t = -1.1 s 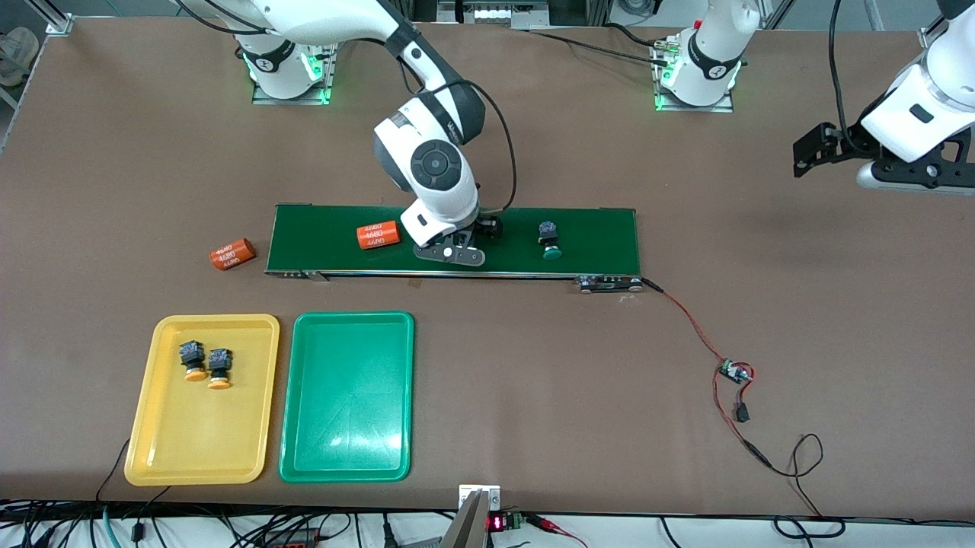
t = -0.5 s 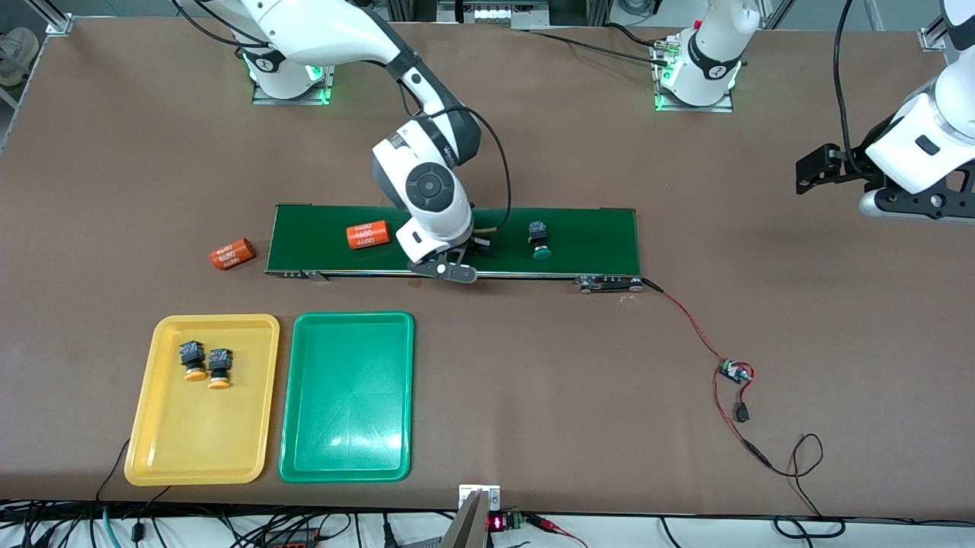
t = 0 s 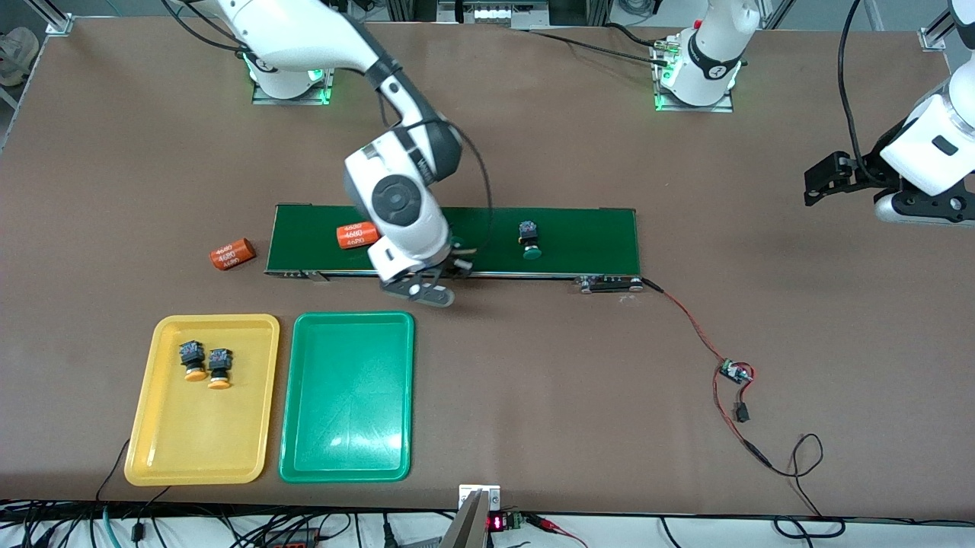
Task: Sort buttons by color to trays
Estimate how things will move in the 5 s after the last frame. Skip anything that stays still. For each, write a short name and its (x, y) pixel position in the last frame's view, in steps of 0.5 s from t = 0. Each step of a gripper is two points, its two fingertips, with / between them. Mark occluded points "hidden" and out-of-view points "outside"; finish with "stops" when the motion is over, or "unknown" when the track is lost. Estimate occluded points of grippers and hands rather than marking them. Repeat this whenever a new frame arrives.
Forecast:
green-capped black push button: (459, 265) (333, 330) (328, 359) (323, 373) stops
green-capped black push button: (529, 239) (520, 239) (512, 239) (502, 239) (494, 239) (485, 239) (482, 238) (480, 236) (479, 234) (465, 245) (444, 265)
orange cylinder with white text: (358, 234) (349, 234) (341, 234) (331, 234) (323, 234) (315, 233) (306, 233) (298, 233) (289, 233) (281, 233) (272, 234)
robot's right gripper: (438, 272)/(453, 275) (321, 345)/(336, 349) (314, 375)/(329, 378) (294, 387)/(322, 388) (303, 339)/(350, 338) (396, 260)/(444, 259) (442, 225)/(487, 224) (443, 228)/(486, 227) (440, 235)/(480, 235) (441, 246)/(458, 247) (423, 271)/(438, 272)

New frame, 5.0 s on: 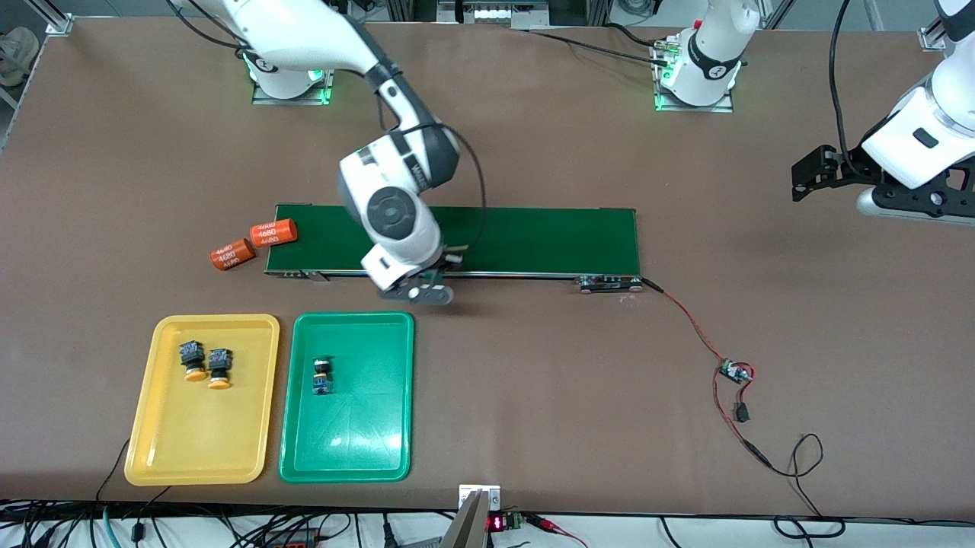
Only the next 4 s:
green-capped black push button: (446, 262) (410, 309) (373, 357) (357, 379) stops
orange cylinder with white text: (273, 233) (264, 254) (254, 275) hidden hidden (268, 289) stops
robot's right gripper: (427, 267)/(441, 268) (349, 331)/(364, 332) (349, 378)/(364, 378) (328, 383)/(358, 383) (285, 362)/(333, 364) (216, 333)/(267, 340) (101, 293)/(154, 303) (39, 233)/(93, 242) (27, 215)/(87, 223)

